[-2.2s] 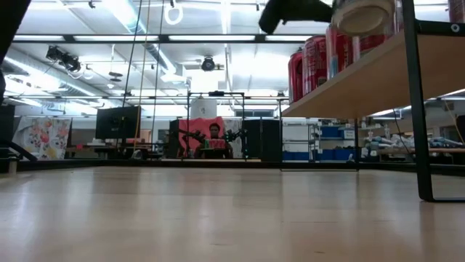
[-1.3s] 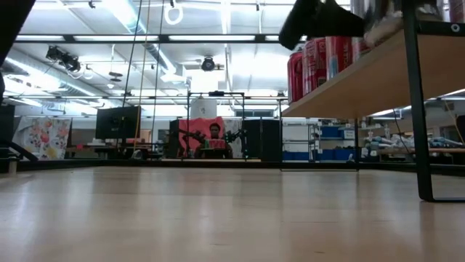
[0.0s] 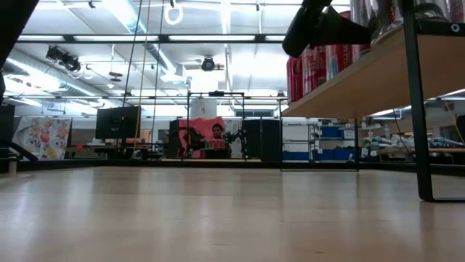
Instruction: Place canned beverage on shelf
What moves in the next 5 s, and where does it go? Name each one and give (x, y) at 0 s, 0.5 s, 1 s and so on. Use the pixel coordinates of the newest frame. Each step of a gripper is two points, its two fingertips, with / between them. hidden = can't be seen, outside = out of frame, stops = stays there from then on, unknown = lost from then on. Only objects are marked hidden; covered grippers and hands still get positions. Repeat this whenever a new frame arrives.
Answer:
robot's left gripper: (379, 36)/outside (381, 37)/outside (374, 45)/outside (380, 18)/outside (364, 4)/outside outside outside outside outside stops
robot's right gripper: outside outside outside outside outside outside outside outside outside/(372, 10) outside/(373, 18) outside/(376, 17)

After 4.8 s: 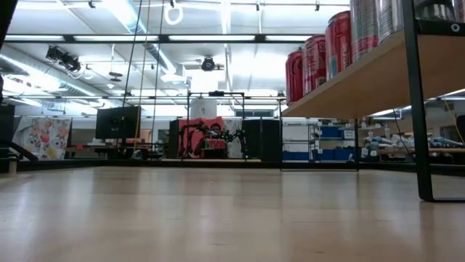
robot's right gripper: outside/(374, 18) outside/(384, 15) outside/(388, 8) outside outside outside/(396, 9) outside/(387, 8) outside outside outside outside

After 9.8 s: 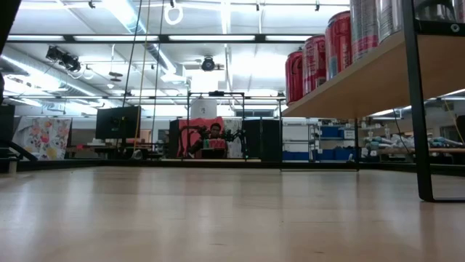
robot's right gripper: outside outside outside outside/(411, 12) outside/(412, 13) outside/(399, 10) outside/(395, 17) outside/(391, 16) outside/(382, 2) outside outside

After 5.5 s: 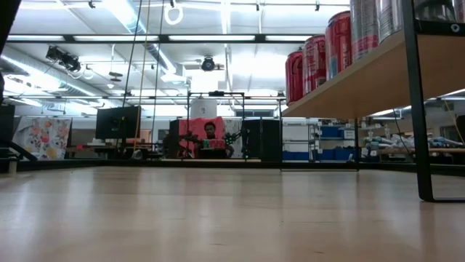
robot's left gripper: outside outside outside (189, 5)/outside (166, 46)/(185, 13) (141, 76)/(160, 47) (126, 101)/(145, 70) (114, 120)/(134, 88) (101, 138)/(125, 106) (92, 143)/(118, 113) (92, 144)/(117, 113)
robot's right gripper: outside outside outside outside outside outside outside outside outside/(392, 2) outside/(384, 3) outside

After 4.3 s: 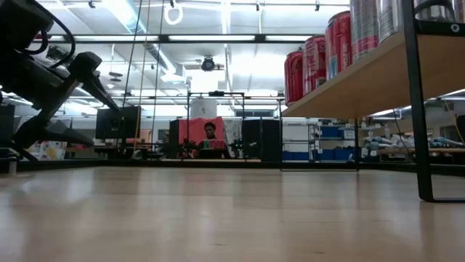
robot's left gripper: (95, 142)/(120, 112) (92, 144)/(117, 113) (89, 147)/(116, 116) (86, 150)/(113, 119) (86, 150)/(111, 121) (84, 152)/(105, 125) (83, 153)/(93, 131) stops
robot's right gripper: outside/(390, 4) outside outside outside outside outside stops

